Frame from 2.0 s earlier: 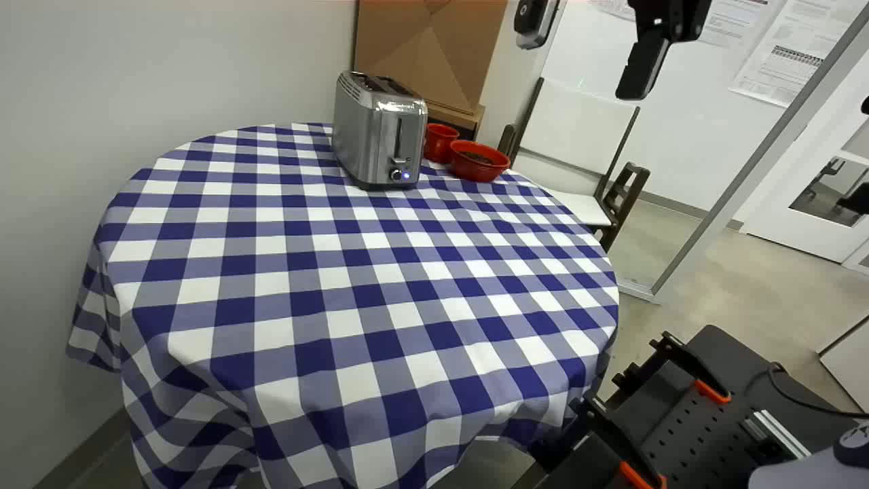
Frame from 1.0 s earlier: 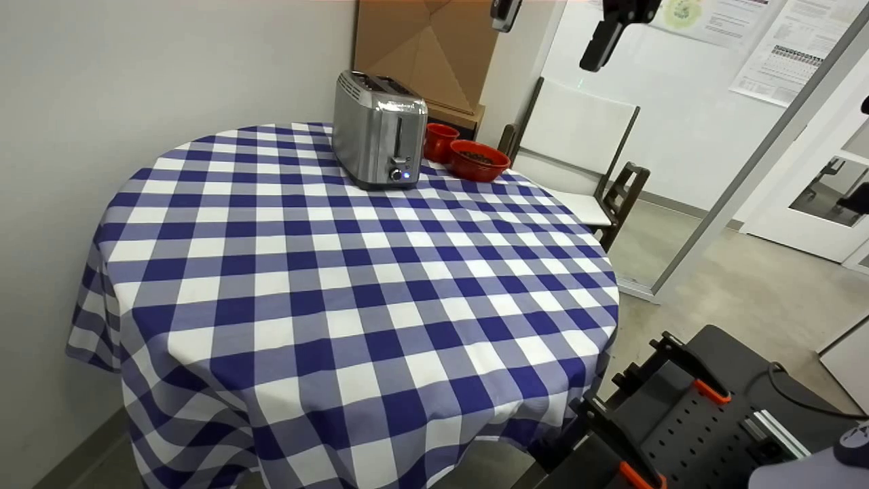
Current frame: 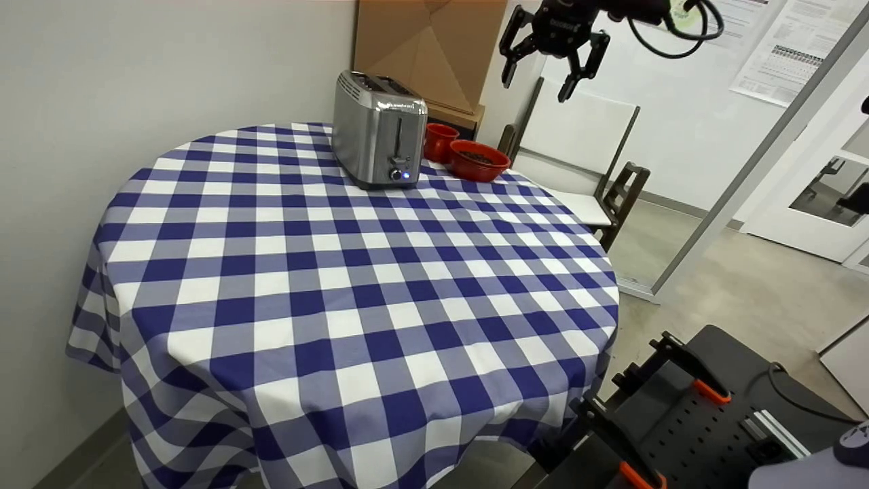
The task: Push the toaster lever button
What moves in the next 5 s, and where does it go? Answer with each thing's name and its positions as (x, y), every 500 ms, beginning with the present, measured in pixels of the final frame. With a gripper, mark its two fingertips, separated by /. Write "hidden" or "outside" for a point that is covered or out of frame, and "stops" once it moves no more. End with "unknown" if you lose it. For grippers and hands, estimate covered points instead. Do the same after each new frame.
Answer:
gripper: (557, 99)/(506, 87) (504, 136)/(459, 121) (499, 150)/(457, 141) (478, 163)/(439, 160) (467, 171)/(430, 171) (458, 176)/(422, 178) (449, 176)/(413, 179) (445, 177)/(409, 178) (444, 178)/(408, 178) (446, 184)/(409, 185) (446, 187)/(409, 188)

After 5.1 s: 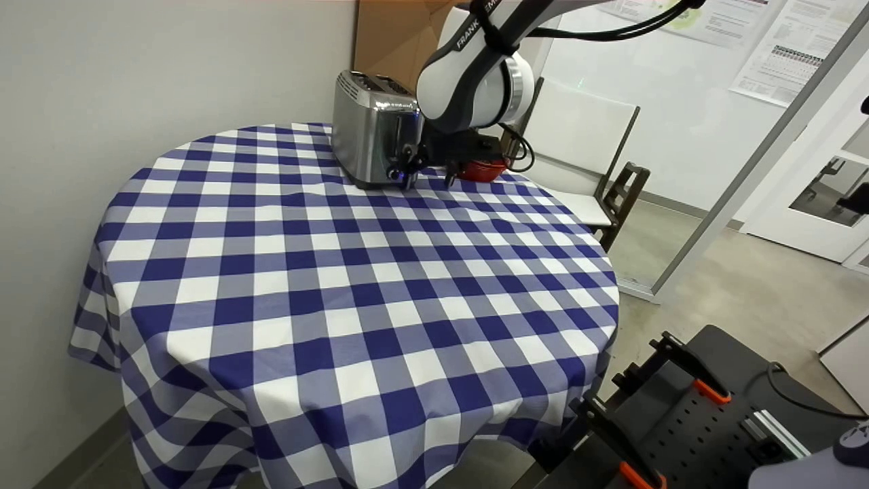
toaster lever: (396, 159) (396, 159) (396, 159) (398, 159) (398, 159) (398, 159) (398, 159) (397, 158) (395, 155) (397, 143) (399, 131)
gripper: (445, 186)/(408, 187) (439, 186)/(403, 187) (440, 182)/(405, 185) (446, 179)/(411, 184) (447, 166)/(412, 171) (451, 172)/(415, 177) (451, 176)/(416, 182) (445, 176)/(410, 181) (442, 172)/(407, 177) (441, 165)/(408, 171) (451, 177)/(416, 184)

